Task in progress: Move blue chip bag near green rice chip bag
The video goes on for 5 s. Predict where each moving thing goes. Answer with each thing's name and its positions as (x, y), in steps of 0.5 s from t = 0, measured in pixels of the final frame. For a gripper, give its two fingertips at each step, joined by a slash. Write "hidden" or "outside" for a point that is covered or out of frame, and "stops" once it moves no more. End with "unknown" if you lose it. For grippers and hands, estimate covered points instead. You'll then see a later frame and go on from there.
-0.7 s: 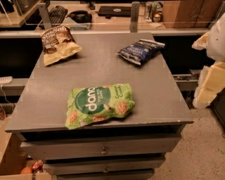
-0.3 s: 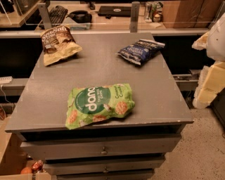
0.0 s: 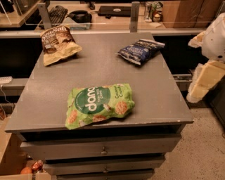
blue chip bag: (141, 51) (141, 51) (141, 51) (141, 51) (141, 51) (140, 51) (139, 51) (135, 49) (136, 45) (140, 33) (131, 36)
robot gripper: (191, 100)/(189, 44) (171, 79)/(174, 32) (154, 66)/(161, 25) (140, 60)/(151, 25) (129, 61)/(145, 32) (129, 63)/(143, 37) (128, 64)/(140, 43) (131, 57)/(136, 47) (134, 49)/(138, 41) (140, 36)/(143, 30) (131, 40)/(134, 32)

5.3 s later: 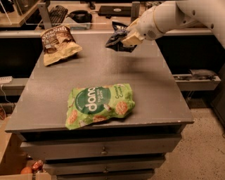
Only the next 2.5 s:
blue chip bag: (122, 38) (108, 50) (99, 62) (94, 71) (94, 75) (94, 74)
robot gripper: (122, 42)/(126, 34) (109, 55)/(112, 45) (100, 65)/(102, 55) (95, 73)/(96, 62) (95, 81)/(94, 64) (104, 82)/(103, 49)

